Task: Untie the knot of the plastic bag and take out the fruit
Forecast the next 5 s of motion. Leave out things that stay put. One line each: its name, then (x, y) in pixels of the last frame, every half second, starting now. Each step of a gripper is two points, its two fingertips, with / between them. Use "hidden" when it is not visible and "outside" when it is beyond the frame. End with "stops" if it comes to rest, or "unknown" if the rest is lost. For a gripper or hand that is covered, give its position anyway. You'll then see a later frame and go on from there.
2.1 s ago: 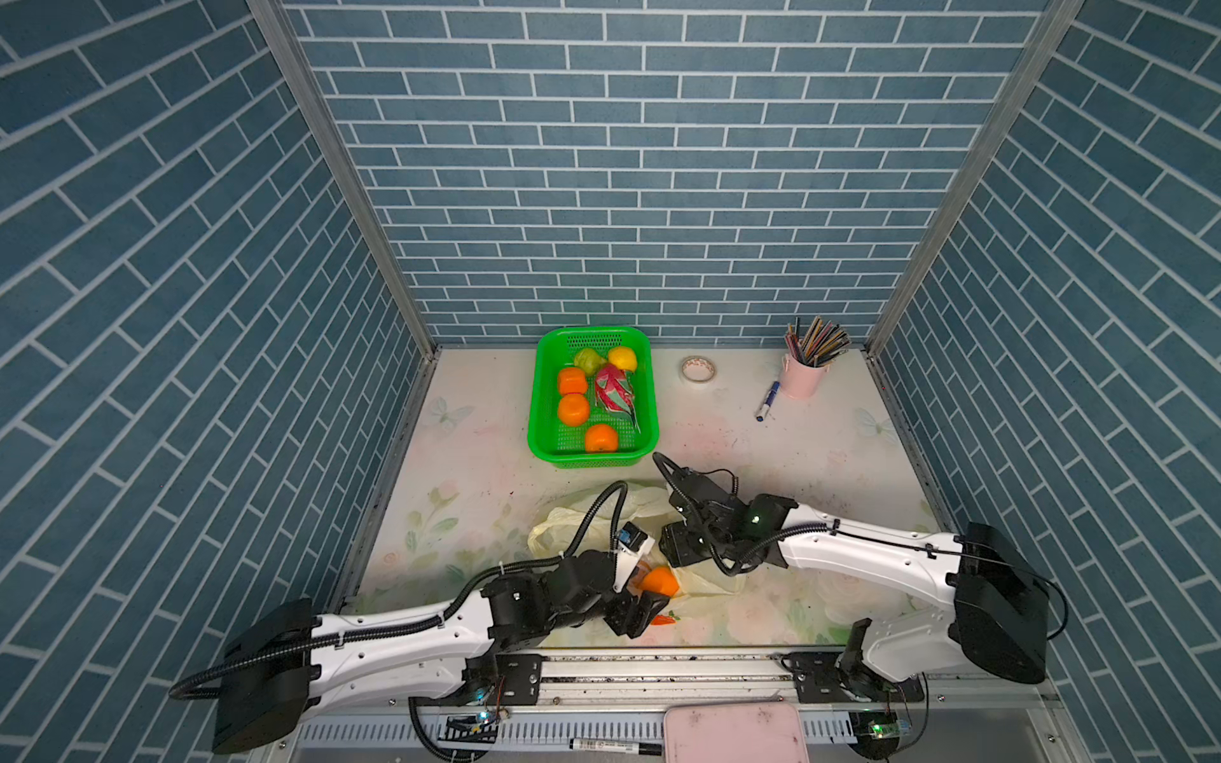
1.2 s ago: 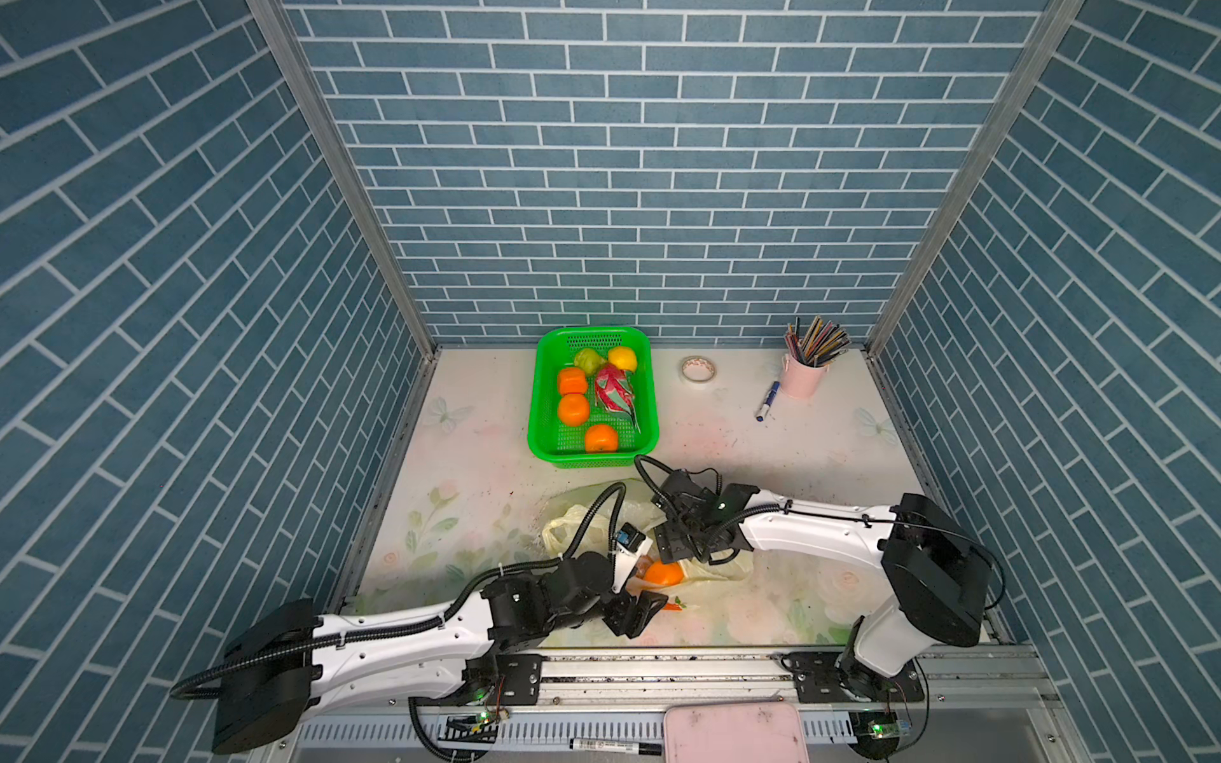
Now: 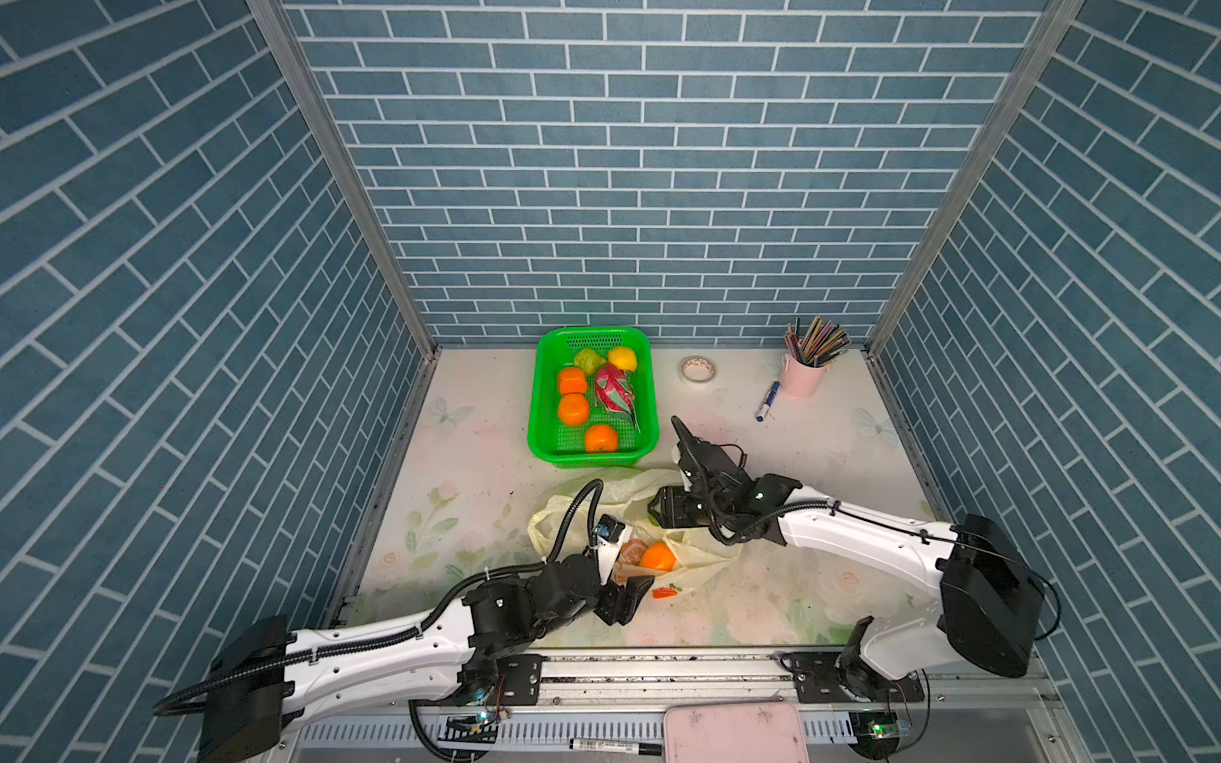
green fruit: (662, 509) (681, 499) (698, 470) (701, 444) (701, 428) (690, 420) (675, 407) (639, 362) hidden hidden hidden
robot's left gripper: (626, 557)/(656, 580) (630, 538)/(660, 565) (646, 477)/(680, 514) (671, 434)/(708, 474) (688, 415)/(726, 455) (696, 411)/(727, 440) (658, 384)/(690, 406) (619, 355)/(650, 368) (591, 367)/(620, 372) (608, 400)/(635, 401) (616, 424)/(642, 426)
robot's right gripper: (651, 508)/(677, 507) (664, 508)/(688, 508) (699, 463)/(717, 469) (698, 435)/(707, 446) (699, 429)/(704, 443) (701, 427)/(705, 442) (711, 422)/(719, 439) (693, 428)/(714, 443) (670, 422)/(705, 420) (690, 442)/(727, 429) (697, 454)/(733, 441)

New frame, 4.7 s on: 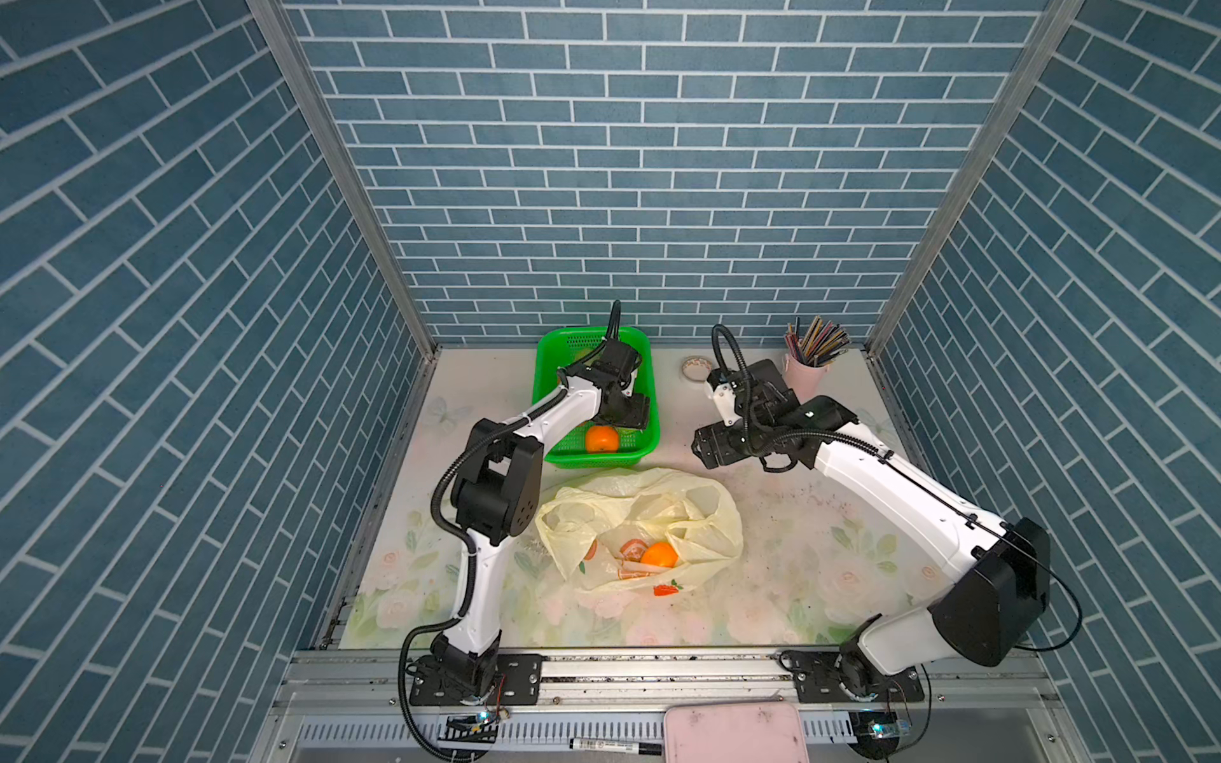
orange: (660, 557) (660, 557) (660, 557) (660, 557) (660, 557) (660, 557) (660, 557) (660, 559) (660, 559) (666, 544) (685, 497)
robot's left gripper: (619, 414)/(645, 415) (616, 423)/(645, 424) (612, 409)/(647, 411) (621, 382)/(660, 384) (639, 449)/(680, 462) (603, 507)/(644, 514) (583, 522)/(624, 520) (583, 526)/(623, 524) (585, 527)/(625, 524) (586, 526)/(626, 522) (596, 486)/(636, 486)
robot's right gripper: (694, 449)/(731, 435) (696, 454)/(733, 441) (696, 447)/(732, 433) (710, 463)/(740, 451) (692, 528)/(709, 514) (655, 545)/(665, 530) (641, 552)/(650, 537) (650, 578)/(667, 548) (649, 566)/(662, 543) (648, 556)/(659, 531) (679, 491)/(693, 476)

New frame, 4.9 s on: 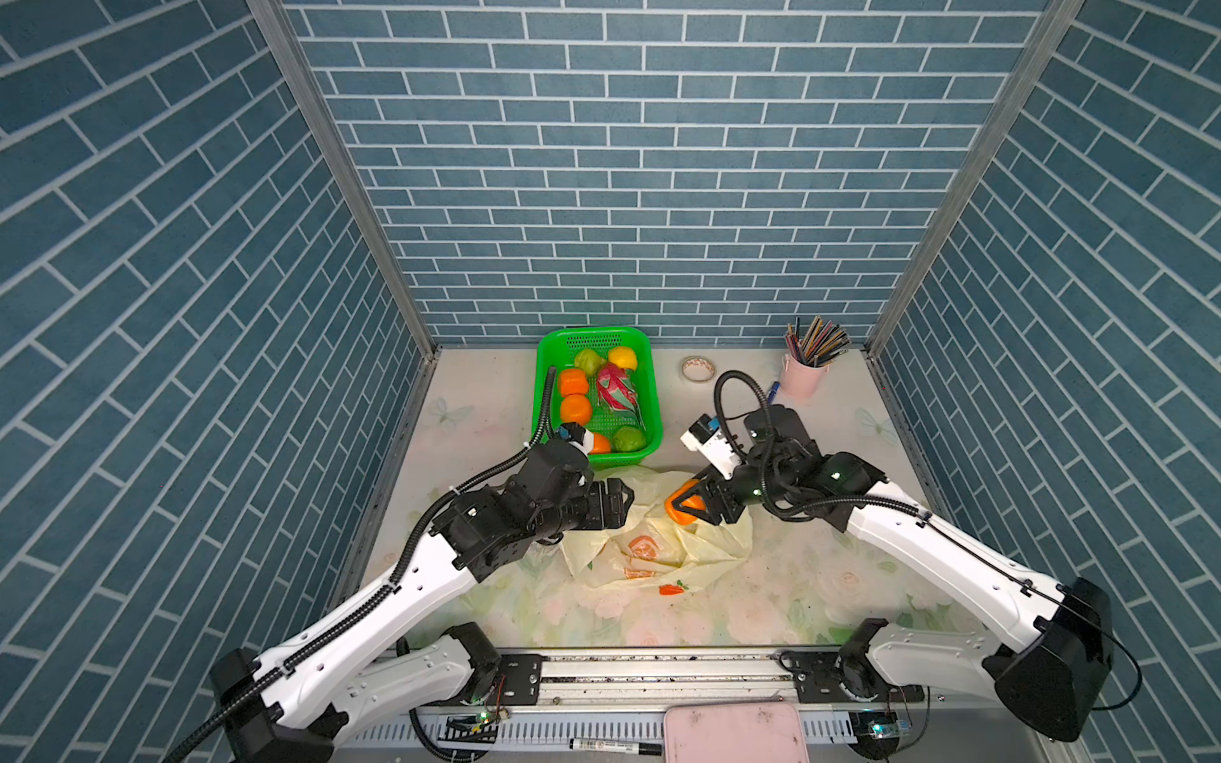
orange: (685, 504) (688, 453) (691, 402) (695, 399) (667, 380) (620, 371) (601, 397) (602, 422) stops
robot's left gripper: (592, 497)/(633, 495) (624, 416)/(664, 443) (666, 383)/(697, 424) (685, 390)/(701, 419) (661, 375)/(679, 394) (596, 374)/(618, 377) (597, 409)/(617, 407) (598, 425)/(618, 422) (590, 417)/(622, 413) (560, 397)/(598, 394) (480, 467)/(523, 456)
robot's right gripper: (674, 504)/(688, 487) (687, 410)/(697, 413) (683, 390)/(688, 395) (687, 389)/(690, 393) (705, 361)/(711, 371) (739, 349)/(750, 364) (734, 362)/(747, 381) (733, 370)/(747, 389) (738, 371)/(753, 389) (766, 386)/(793, 403) (821, 445)/(859, 462)

